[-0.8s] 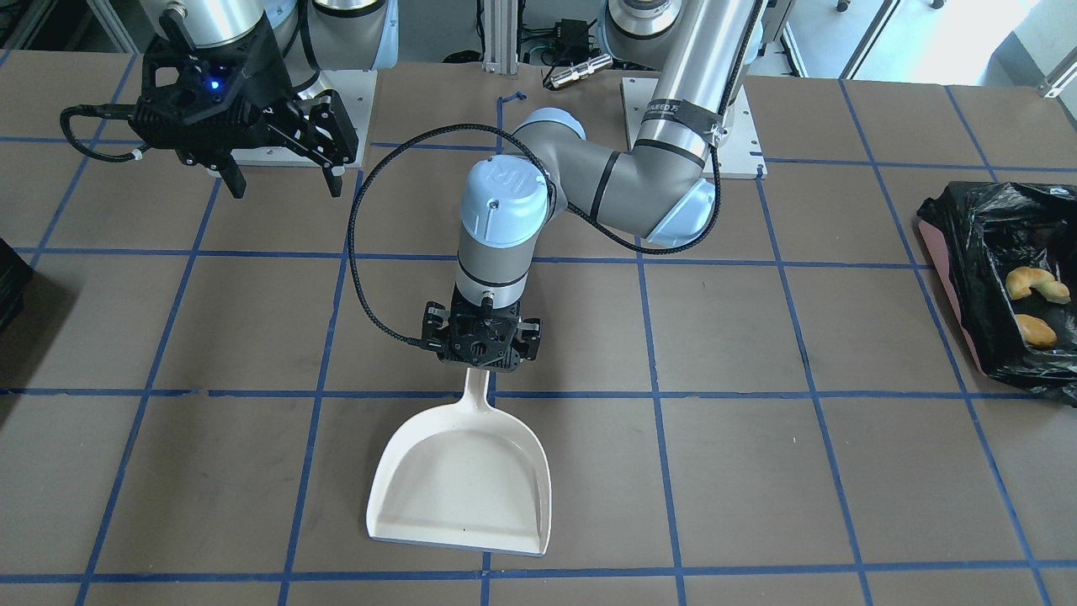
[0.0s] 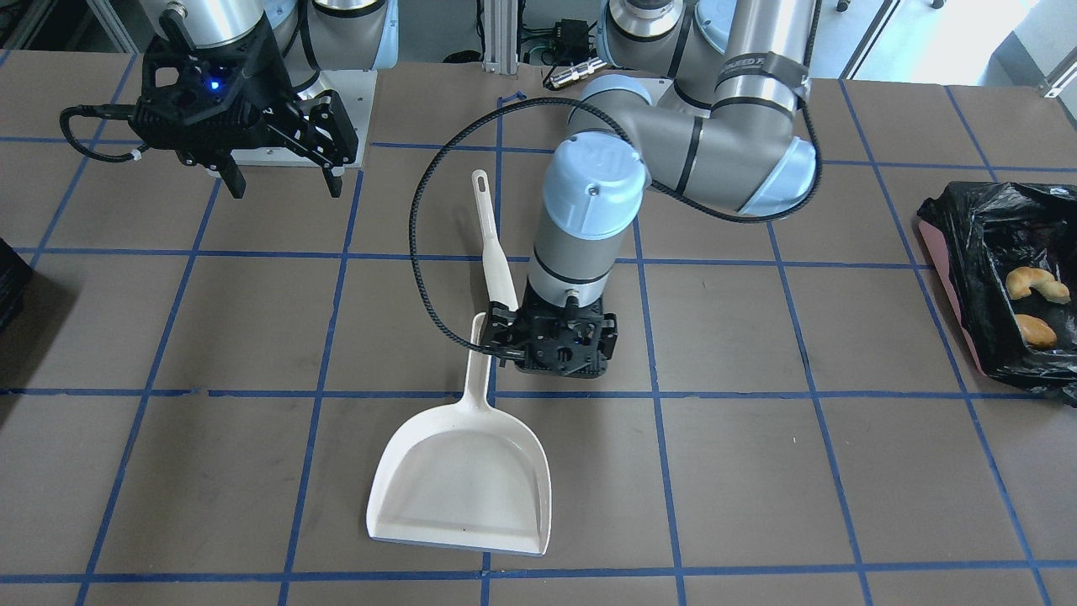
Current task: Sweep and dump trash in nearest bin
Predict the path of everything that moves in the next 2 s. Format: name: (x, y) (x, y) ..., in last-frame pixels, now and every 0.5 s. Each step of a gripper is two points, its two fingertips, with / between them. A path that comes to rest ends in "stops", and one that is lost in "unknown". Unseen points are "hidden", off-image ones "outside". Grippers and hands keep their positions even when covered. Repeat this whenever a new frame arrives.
robot's left gripper: (596, 370)/(526, 364) (760, 341)/(682, 333) (827, 263)/(746, 256) (803, 227)/(726, 227) (781, 228)/(703, 228)

